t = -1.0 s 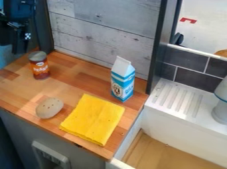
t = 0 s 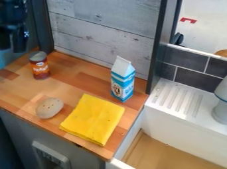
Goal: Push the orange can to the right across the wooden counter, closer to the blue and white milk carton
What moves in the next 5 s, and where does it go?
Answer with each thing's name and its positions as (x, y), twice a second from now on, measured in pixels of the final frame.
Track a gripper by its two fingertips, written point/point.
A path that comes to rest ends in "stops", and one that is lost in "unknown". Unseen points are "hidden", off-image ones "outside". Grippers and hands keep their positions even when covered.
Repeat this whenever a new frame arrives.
orange can: (39, 66) (39, 66) (39, 66) (48, 69) (57, 73) (69, 74) (76, 74) stops
black robot gripper: (5, 49)/(20, 52) (7, 48)/(23, 50) (12, 52)/(27, 54) (21, 57)/(36, 59) (30, 62)/(46, 64) (42, 64)/(58, 65) (50, 62)/(66, 64) (47, 62)/(61, 67) (44, 62)/(57, 68) (43, 61)/(56, 68) (41, 60)/(55, 68)

